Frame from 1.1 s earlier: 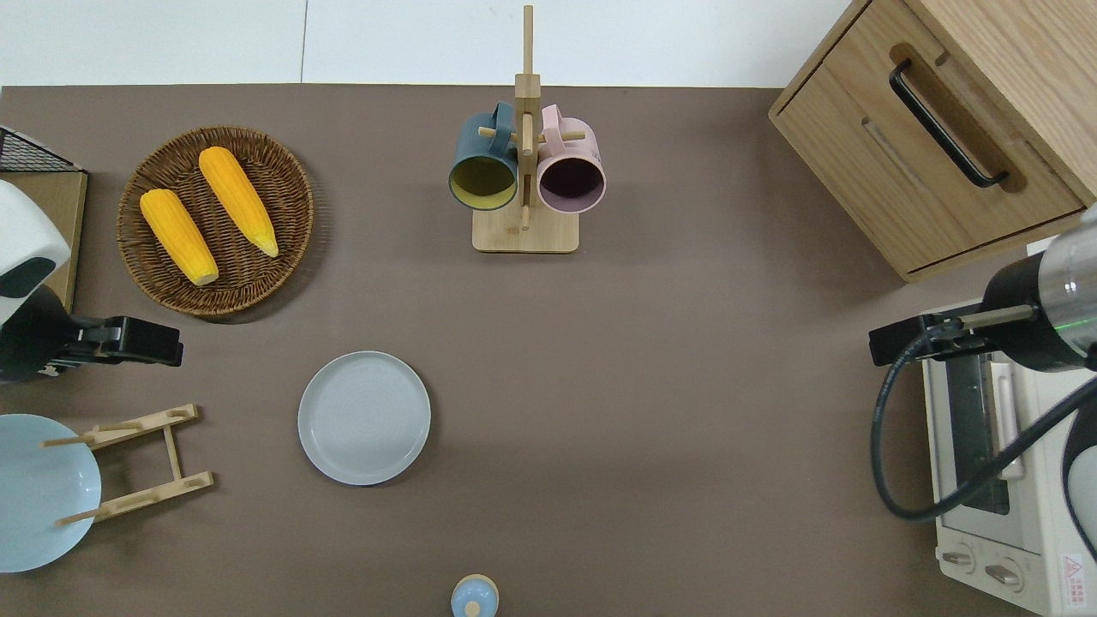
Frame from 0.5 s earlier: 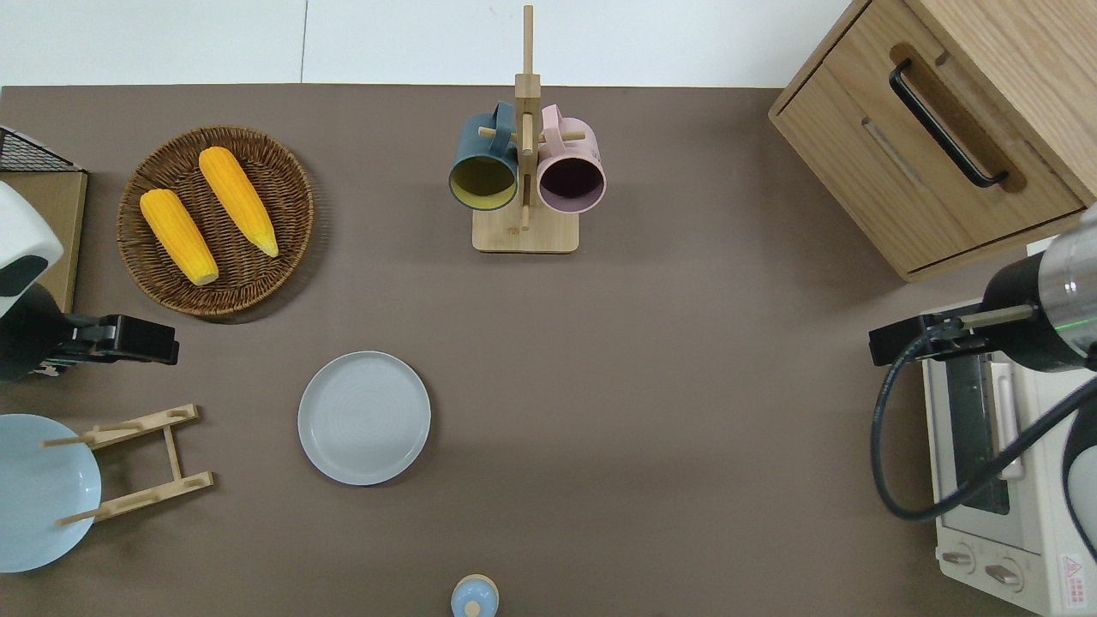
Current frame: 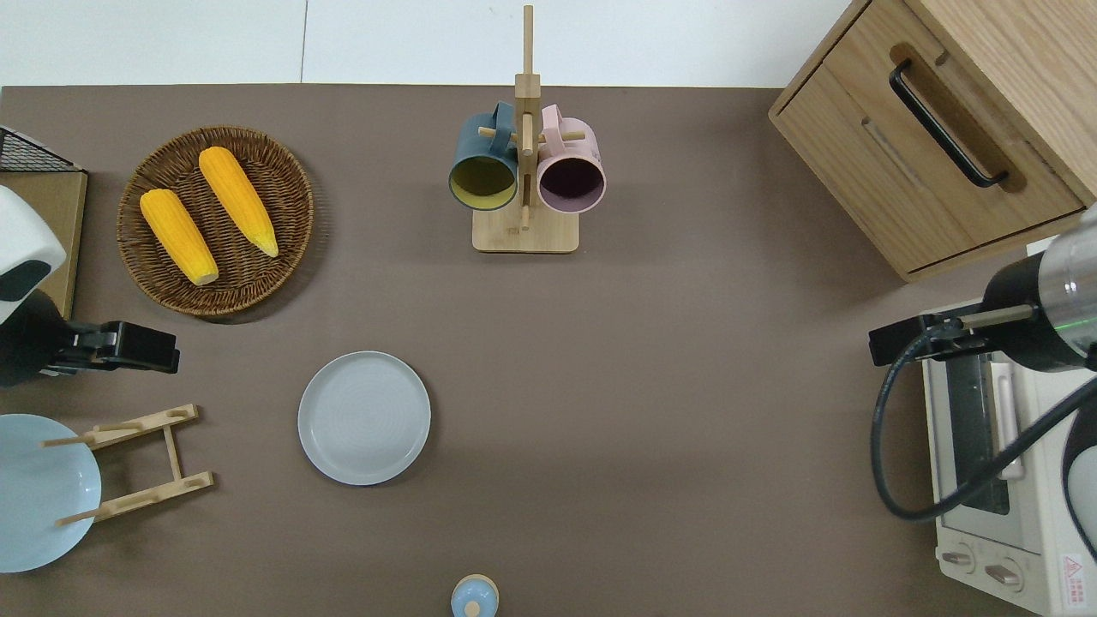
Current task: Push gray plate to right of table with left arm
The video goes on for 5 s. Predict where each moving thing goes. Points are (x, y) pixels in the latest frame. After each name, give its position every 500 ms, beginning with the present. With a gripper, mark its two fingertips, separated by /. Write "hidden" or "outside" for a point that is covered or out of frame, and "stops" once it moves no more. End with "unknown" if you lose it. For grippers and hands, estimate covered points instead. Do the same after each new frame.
gray plate: (363, 418) (363, 418) (363, 418) (363, 418) (363, 418) (370, 418) (379, 418) (421, 416) (528, 411) (600, 408) (633, 408)
robot's left gripper: (173, 368)/(79, 371) (214, 374)/(130, 378) (270, 400)/(200, 404) (305, 428)/(243, 432) (326, 432)/(267, 434) (314, 429)/(291, 430) (306, 428)/(302, 428) (348, 422)/(345, 422) (472, 421)/(469, 422) (562, 426)/(558, 427) (607, 424)/(605, 425)

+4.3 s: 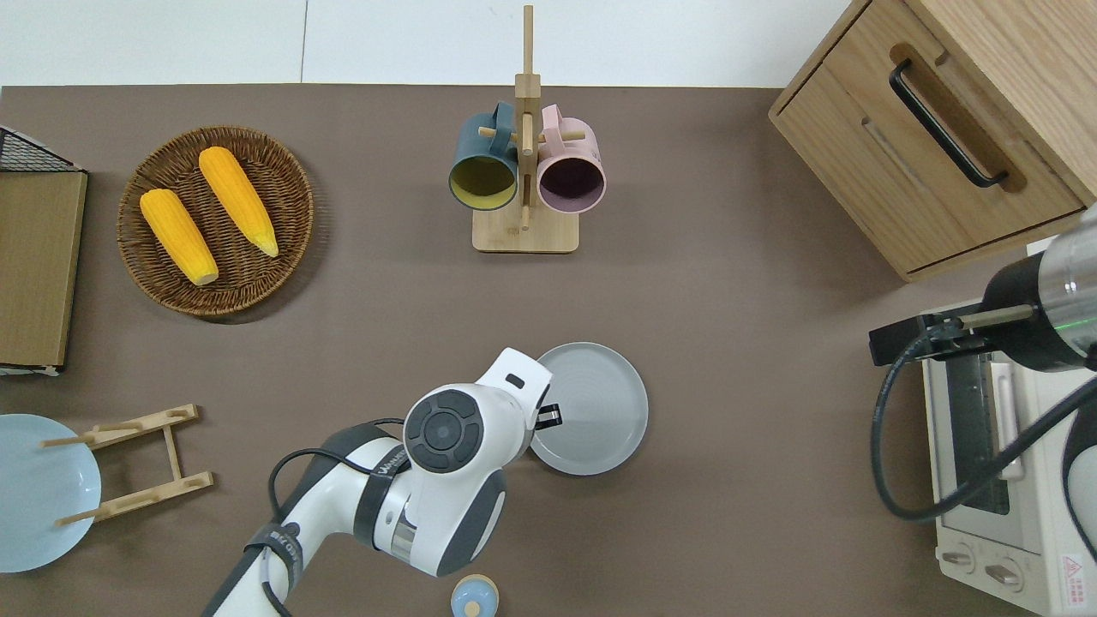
gray plate: (584, 408) (617, 408) (650, 408) (680, 408) stops
robot's left gripper: (525, 423)/(522, 424) (586, 425)/(583, 426) (620, 424)/(617, 425) (632, 419)/(607, 426) (603, 399)/(546, 411) (541, 382)/(476, 395) (427, 364)/(356, 374) (330, 358)/(257, 365) (285, 354)/(208, 360) (258, 340)/(176, 345) (210, 332)/(126, 332)

